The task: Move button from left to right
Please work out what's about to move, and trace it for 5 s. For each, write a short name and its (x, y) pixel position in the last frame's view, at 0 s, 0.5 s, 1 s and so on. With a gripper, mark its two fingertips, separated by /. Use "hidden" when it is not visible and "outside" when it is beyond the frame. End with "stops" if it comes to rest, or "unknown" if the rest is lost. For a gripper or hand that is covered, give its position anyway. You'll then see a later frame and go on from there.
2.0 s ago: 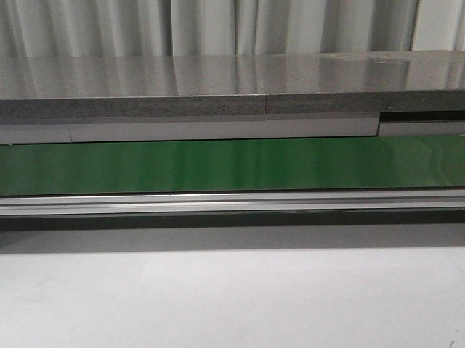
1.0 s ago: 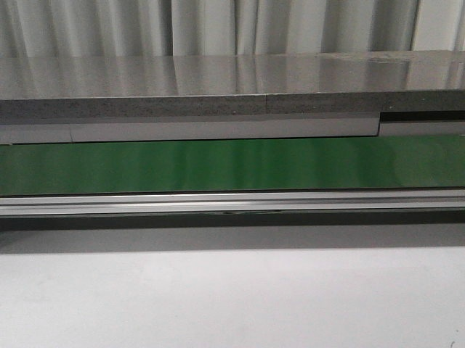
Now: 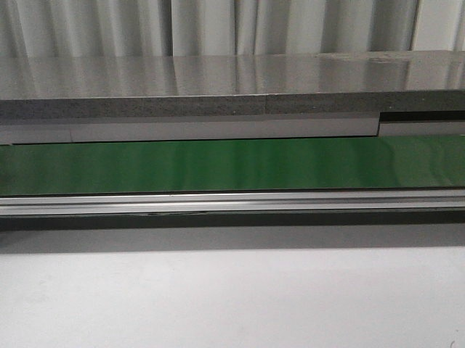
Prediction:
yellow-capped black push button: hidden hidden (4, 152) (19, 160) (46, 162) (80, 161) (116, 160) (150, 159) (182, 158) (216, 158) (250, 157)

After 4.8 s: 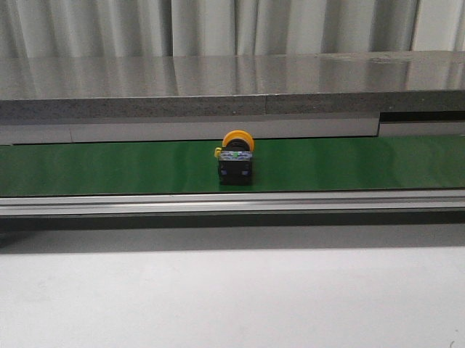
yellow-capped black push button: (236, 157) (270, 157) (305, 156) (339, 156) (368, 155) (397, 155) (432, 113) hidden hidden hidden hidden
robot's right gripper: outside outside outside (453, 80)/outside (379, 121)/(432, 127) (377, 162)/(420, 163) (381, 121)/(411, 120) outside outside outside outside

